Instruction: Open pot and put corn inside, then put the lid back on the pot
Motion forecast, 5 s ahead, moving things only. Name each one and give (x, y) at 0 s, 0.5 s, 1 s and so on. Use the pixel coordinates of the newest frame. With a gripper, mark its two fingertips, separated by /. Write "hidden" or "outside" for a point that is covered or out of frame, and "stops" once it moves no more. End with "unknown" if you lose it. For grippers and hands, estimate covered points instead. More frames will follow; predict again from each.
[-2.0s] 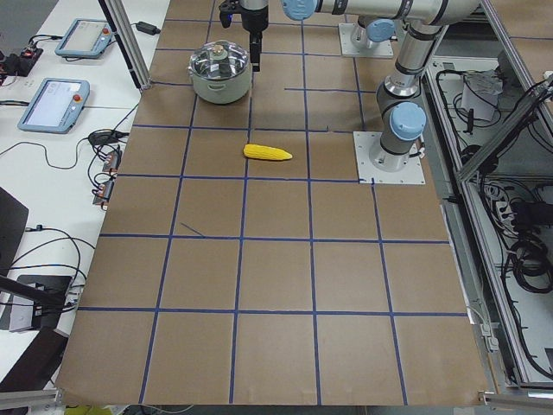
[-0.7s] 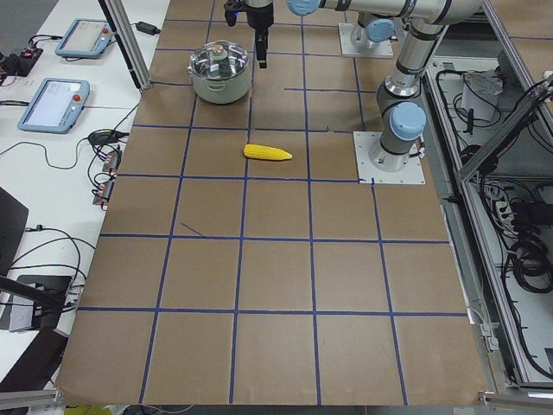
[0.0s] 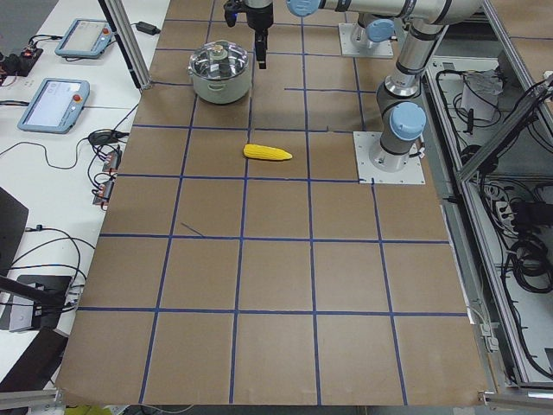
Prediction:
glass pot lid: (219, 60) (219, 60) (219, 60) (219, 60) (219, 60) (219, 60) (219, 60) (219, 60) (219, 60) (218, 55) (212, 38)
robot's right gripper: outside outside (245, 1)/outside (232, 28)/(230, 14) (226, 50)/(225, 37) (223, 56)/(221, 43) (217, 59)/(216, 46) (218, 59)/(216, 47) (220, 58)/(219, 48) (222, 57)/(221, 50) (220, 52)/(219, 45)

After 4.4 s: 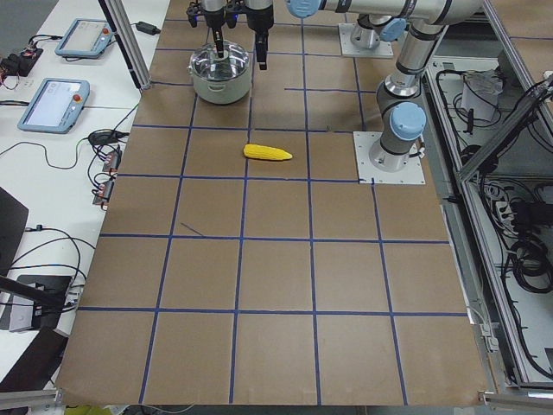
glass pot lid: (219, 60) (214, 42) (208, 25) (204, 15) hidden hidden hidden hidden hidden hidden hidden
yellow corn cob: (267, 153) (267, 153) (267, 153) (267, 153) (267, 153) (267, 153) (262, 146) (252, 130) (242, 114) (231, 82) (220, 51)
robot's left gripper: (264, 70)/(265, 52) (263, 70)/(265, 52) (257, 78)/(258, 61) (246, 116)/(249, 98) (243, 145)/(248, 127) (251, 157)/(257, 140) (256, 160)/(260, 146) (253, 153)/(255, 147) (234, 122)/(235, 117) (212, 73)/(213, 69) (212, 51)/(213, 47)
robot's right gripper: (222, 57)/(221, 50) (221, 54)/(220, 47) (217, 36)/(216, 29) outside outside outside outside outside outside outside outside

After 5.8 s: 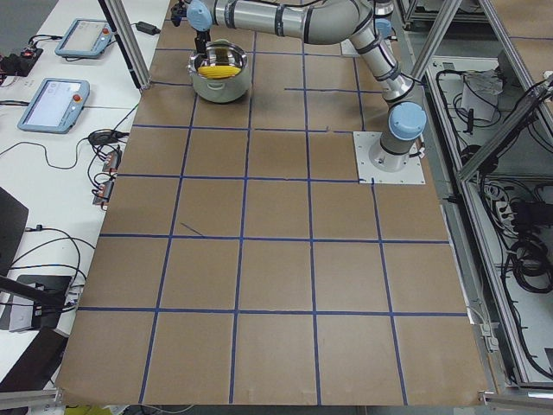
glass pot lid: hidden hidden hidden hidden (210, 47) (210, 51) (211, 55) (212, 57) (215, 57) stops
robot's left gripper: (206, 57)/(209, 42) (205, 65)/(210, 49) (228, 71)/(233, 54) (246, 60)/(250, 43) (248, 62)/(252, 45) (248, 64)/(253, 48) (249, 68)/(253, 52) (252, 69)/(255, 52) stops
robot's right gripper: outside outside (245, 7)/(245, 0) (231, 27)/(231, 20) (216, 43)/(216, 36) (213, 50)/(213, 43) (215, 56)/(215, 49) (218, 58)/(218, 51) (220, 56)/(220, 49) stops

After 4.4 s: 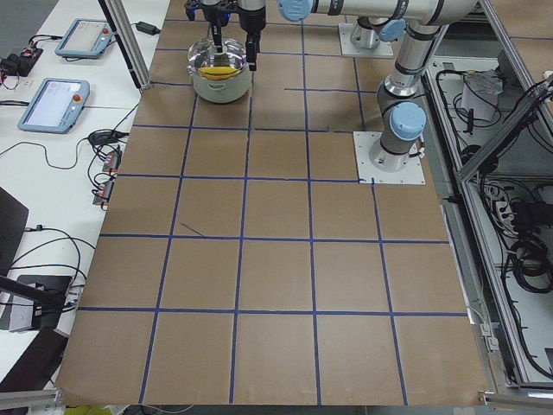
robot's right gripper: (221, 52)/(221, 45) (222, 53)/(222, 45) (224, 55)/(224, 48) (224, 55)/(223, 48) (220, 55)/(220, 47) (220, 56)/(219, 48) (219, 53)/(218, 41) (217, 23)/(216, 12) (234, 5)/outside outside outside

